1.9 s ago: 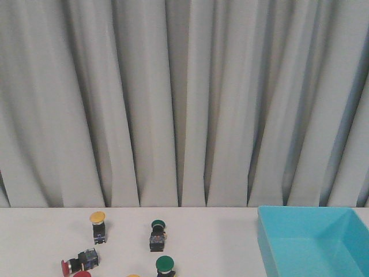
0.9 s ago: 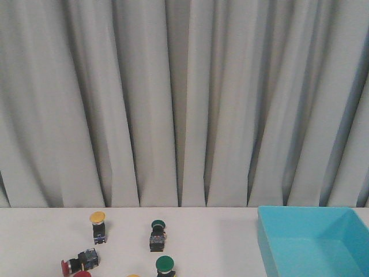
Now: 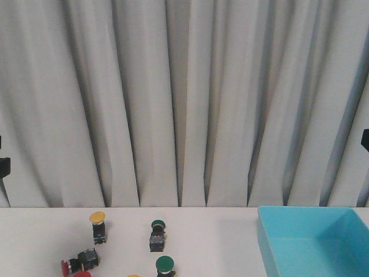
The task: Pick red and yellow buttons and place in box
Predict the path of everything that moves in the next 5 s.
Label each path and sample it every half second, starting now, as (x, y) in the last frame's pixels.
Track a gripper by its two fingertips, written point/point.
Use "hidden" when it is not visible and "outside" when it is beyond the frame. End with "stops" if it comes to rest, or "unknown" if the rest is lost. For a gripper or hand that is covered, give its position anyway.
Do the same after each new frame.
robot's left gripper: outside (49, 168)/(82, 176) (94, 217)/(120, 228) (74, 249)/(101, 258) (75, 272)/outside (76, 275)/outside (77, 276)/outside (77, 276)/outside outside outside outside

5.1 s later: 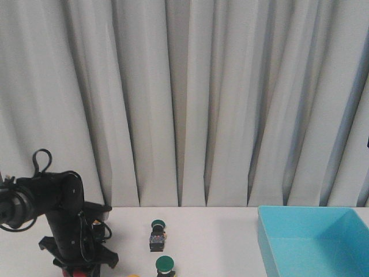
red mushroom push button: (81, 275) (93, 219) (164, 162) (215, 170) (218, 171) (216, 170) (211, 169) (234, 149) (305, 144) (325, 214) (304, 268)
robot's left gripper: outside (81, 211)/(96, 214) (161, 143)/(171, 142) (204, 158)/(215, 158) (211, 162)/(223, 157) (213, 157)/(225, 150) (211, 151)/(224, 147) (190, 111)/(215, 110) (113, 104)/(129, 120) (65, 99)/(84, 114) (63, 102)/(83, 116)
robot's right gripper: outside outside (269, 186)/(292, 154) (221, 210)/(235, 164) (216, 202)/(226, 159) (206, 186)/(216, 158) (205, 184)/(216, 156) (209, 183)/(221, 157) (327, 131)/(343, 125) (322, 225)/(335, 222) outside

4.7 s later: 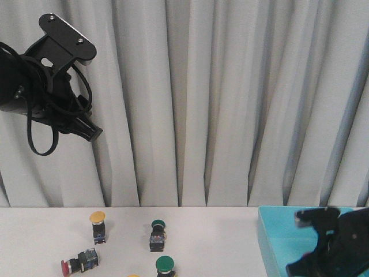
red mushroom push button: (308, 264) (301, 270) (297, 274) stops
robot's left gripper: (64, 100)/(83, 115) (63, 102)/(83, 116) (62, 103)/(83, 115) (74, 139)/(96, 146) (114, 213)/(137, 223) (115, 262)/(138, 274) (123, 275)/outside outside outside outside outside
robot's right gripper: outside/(324, 276) outside (287, 206)/(314, 204) (259, 157)/(287, 150) (262, 172)/(290, 165) (260, 173)/(288, 166) (260, 174)/(287, 167) (260, 175)/(288, 168) (260, 176)/(288, 169) (260, 176)/(288, 169) (262, 181)/(289, 173)

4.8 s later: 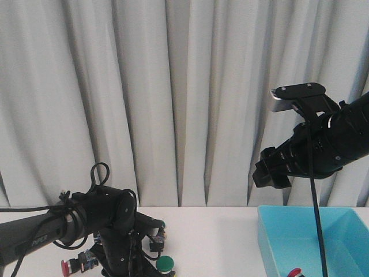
yellow mushroom push button: hidden (139, 227) (179, 145) (213, 115) (218, 111) (222, 119) (229, 114) (232, 110) (231, 105) stops
robot's left gripper: outside (135, 224)/(149, 230) (168, 138)/(184, 134) (201, 113)/(214, 100) (205, 110)/(218, 96) (211, 123)/(223, 109) (218, 115)/(229, 98) (223, 112)/(233, 93) (222, 110)/(233, 94) (218, 100)/(232, 84) (220, 96)/(237, 76)
robot's right gripper: (261, 178)/(289, 171) (242, 183)/(262, 168) (227, 163)/(237, 133) (234, 147)/(244, 115) (235, 140)/(245, 106) (232, 137)/(240, 101) (232, 135)/(240, 99) (231, 125)/(237, 100) (231, 125)/(237, 100) stops

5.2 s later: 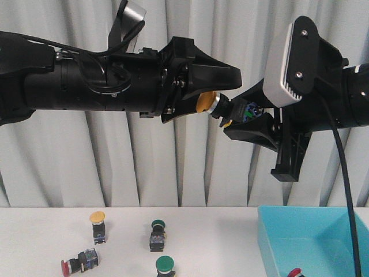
yellow mushroom push button: (229, 109) (257, 109) (302, 111) (329, 159) (338, 222) (336, 260) (331, 274) (329, 269) stops
robot's left gripper: (219, 96)/(237, 79) (169, 90)/(190, 85) (108, 124)/(129, 130) (101, 132)/(122, 140) (100, 135)/(122, 142) (100, 136)/(122, 142) (100, 136)/(122, 142) (100, 133)/(123, 138) (132, 133)/(139, 136) (145, 128)/(145, 128) (145, 128)/(145, 128)
robot's right gripper: (231, 129)/(236, 107) (257, 128)/(265, 110) (315, 112)/(334, 102) (320, 173)/(338, 169) (336, 236)/(352, 237) (328, 266)/(343, 266) (322, 272)/(342, 272) (332, 140)/(353, 140) outside stops

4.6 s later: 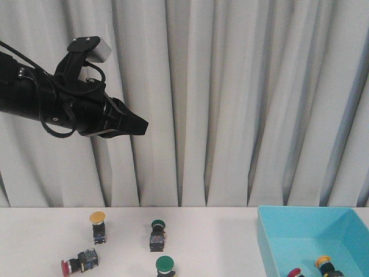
robot's left gripper: (145, 128)/(145, 128) (145, 128)/(145, 128) (45, 62)/(45, 62) outside outside stops

